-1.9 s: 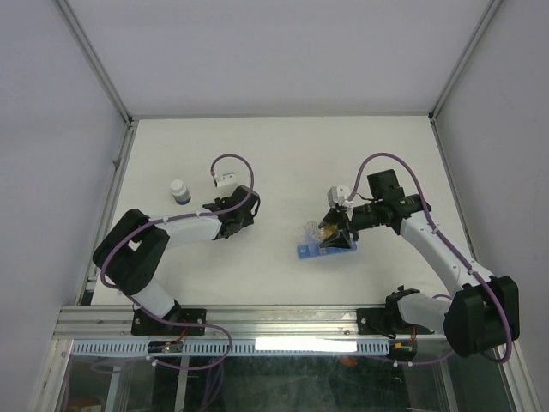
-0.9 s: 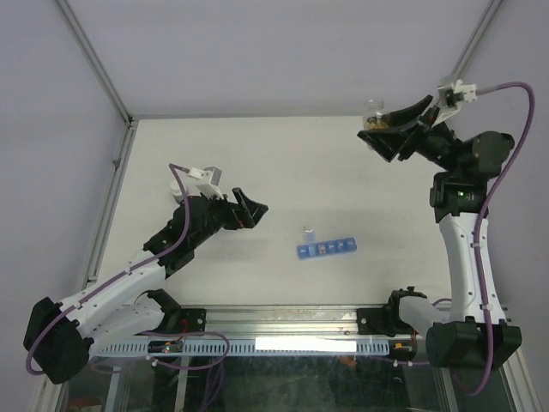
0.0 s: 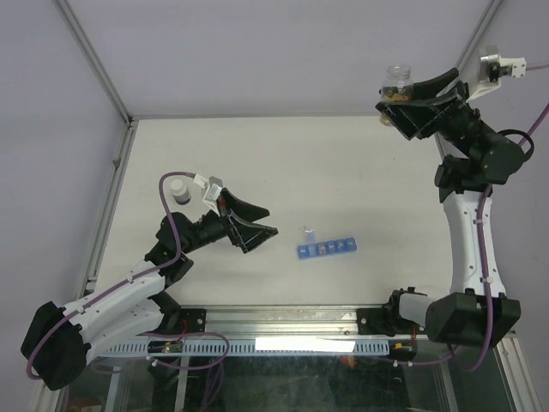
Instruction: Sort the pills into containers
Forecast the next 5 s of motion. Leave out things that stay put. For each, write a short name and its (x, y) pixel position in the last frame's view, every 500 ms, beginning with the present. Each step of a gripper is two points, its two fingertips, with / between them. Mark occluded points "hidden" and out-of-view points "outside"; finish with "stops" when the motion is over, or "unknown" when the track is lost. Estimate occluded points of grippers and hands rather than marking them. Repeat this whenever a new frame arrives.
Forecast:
clear pill bottle: (395, 94) (361, 154) (342, 198) (334, 231) (329, 245) (328, 245) (327, 245) hidden hidden hidden hidden
robot's left gripper: (268, 211)/(277, 228) (266, 215)/(275, 235) (257, 222)/(267, 241) (253, 226)/(265, 242) stops
robot's right gripper: (377, 101)/(380, 88) (339, 164)/(342, 148) (335, 238)/(337, 223) (332, 253)/(331, 237) (331, 254)/(330, 239) stops

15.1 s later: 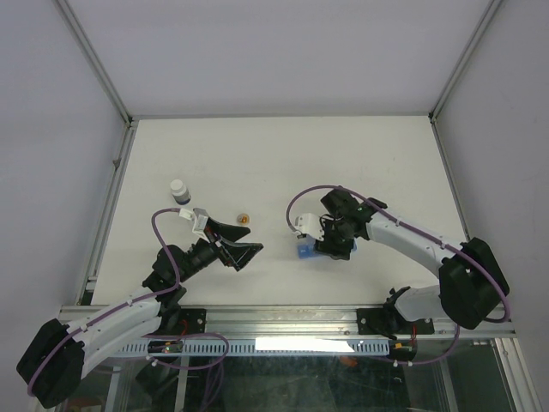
clear pill bottle: hidden hidden hidden (325, 246) (323, 243) (314, 199) (317, 200) (321, 203) stops
robot's left gripper: (248, 228)/(261, 243) (249, 228)/(262, 243) (248, 229)/(261, 242) (245, 233)/(261, 240) (234, 226)/(259, 224) (227, 217)/(254, 217) (227, 218)/(255, 219) (230, 219)/(258, 222) (230, 220)/(258, 224) (225, 220)/(253, 224) (230, 218)/(253, 221)
robot's right gripper: (334, 257)/(335, 242) (333, 258)/(334, 243) (331, 257)/(333, 242) (327, 257)/(329, 242) (325, 252)/(327, 237) (310, 212)/(311, 196) (315, 221)/(314, 207) stops

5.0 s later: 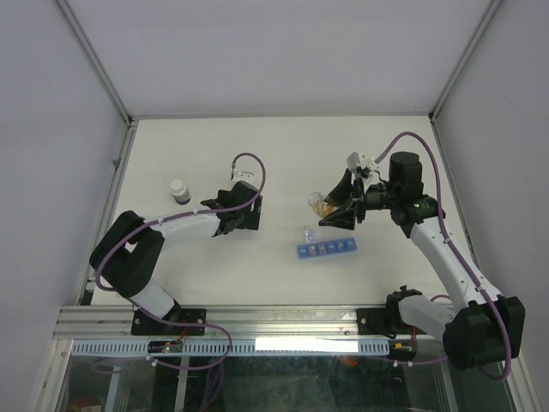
clear pill bottle: (324, 205) (324, 205) (324, 205) (324, 205) (325, 206) (324, 208) (319, 215) (315, 220) stops
small orange bottle cap: hidden hidden hidden hidden hidden (273, 212) (293, 219) (295, 218) (297, 216) (302, 216) (306, 214)
robot's left gripper: (230, 218)/(253, 221) (235, 218)/(251, 220) (238, 218)/(249, 221) (237, 218)/(251, 220) (240, 218)/(250, 220) (274, 211)/(280, 214) (294, 217)/(295, 220) (295, 215)/(297, 217) (297, 214)/(299, 216) (300, 213)/(304, 215) (302, 214)/(308, 216)
robot's right gripper: (319, 220)/(317, 205) (319, 220)/(317, 205) (319, 220)/(317, 205) (319, 220)/(318, 205) (319, 221)/(318, 206) (320, 221)/(320, 206) (315, 229)/(315, 213) (312, 234)/(312, 218) stops

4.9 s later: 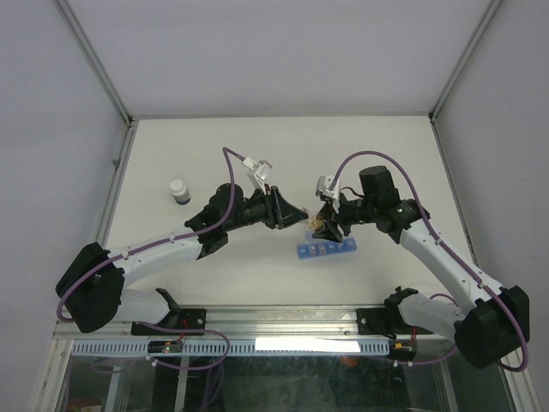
robot's left gripper: (302, 213)/(308, 216) (308, 212)/(312, 216) (306, 208)/(311, 210) (311, 209)/(316, 211) (315, 216)/(316, 226) (304, 207)/(308, 240) (275, 200)/(285, 225) (290, 199)/(309, 209) (296, 205)/(315, 214) (307, 212)/(315, 217) (313, 216)/(318, 225)

